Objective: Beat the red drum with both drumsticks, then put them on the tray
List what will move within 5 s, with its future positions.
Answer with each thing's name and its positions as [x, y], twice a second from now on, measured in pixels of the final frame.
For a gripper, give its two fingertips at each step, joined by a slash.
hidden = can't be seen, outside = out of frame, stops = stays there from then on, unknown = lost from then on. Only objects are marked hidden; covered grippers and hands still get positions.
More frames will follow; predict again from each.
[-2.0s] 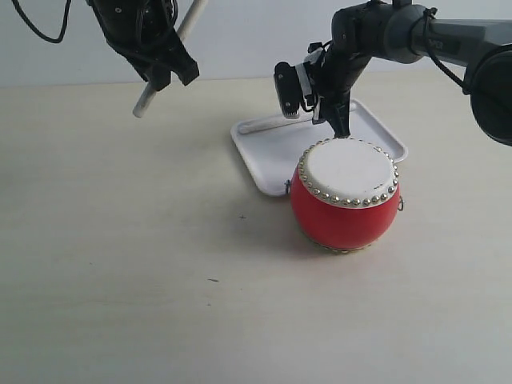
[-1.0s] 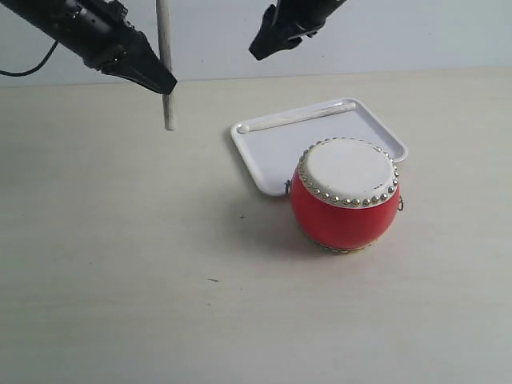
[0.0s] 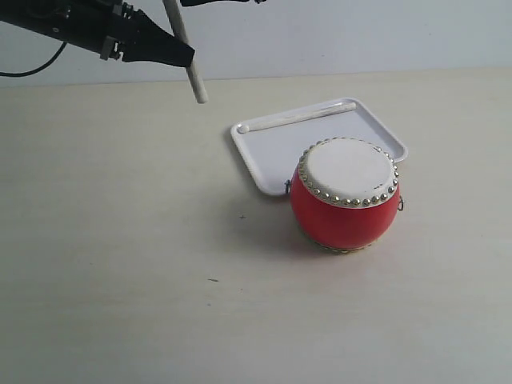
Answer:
white drumstick: [180, 32] [203, 37] [209, 37] [240, 50] [287, 70] [314, 89] [311, 108] [309, 127] [305, 127] [301, 123] [299, 121]
robot's left gripper: [193, 58]/[197, 59] [217, 57]/[221, 58] [216, 57]/[223, 57] [175, 64]/[182, 61] [132, 108]/[132, 108] [129, 82]/[130, 82] [141, 81]/[142, 82] [141, 82]/[142, 82] [143, 83]/[143, 83] [144, 72]/[144, 72] [125, 67]/[125, 67]
robot's right gripper: outside [182, 4]/[193, 3] [184, 7]/[190, 6] [231, 10]/[238, 5] [316, 42]/[319, 32] [311, 117]/[310, 108] [306, 128]/[303, 119] [312, 142]/[308, 134] [311, 142]/[305, 129] [300, 113]/[296, 94] [246, 64]/[246, 64]

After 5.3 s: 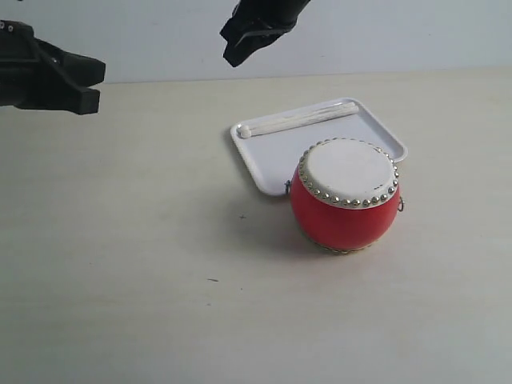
robot's left gripper: [102, 67]/[103, 67] [62, 61]/[62, 61] outside outside outside outside outside outside outside outside outside
robot's right gripper: [230, 61]/[230, 61] [216, 31]/[216, 31] [343, 82]/[344, 82] [353, 115]/[353, 115] stops

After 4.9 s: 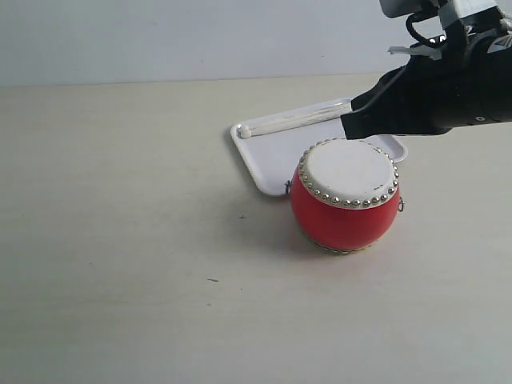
robot's right gripper: [352, 114]/[353, 113] [352, 114]/[353, 113] [352, 114]/[353, 113] [352, 114]/[353, 113] [352, 114]/[353, 113] [379, 47]/[380, 46] outside outside outside outside outside

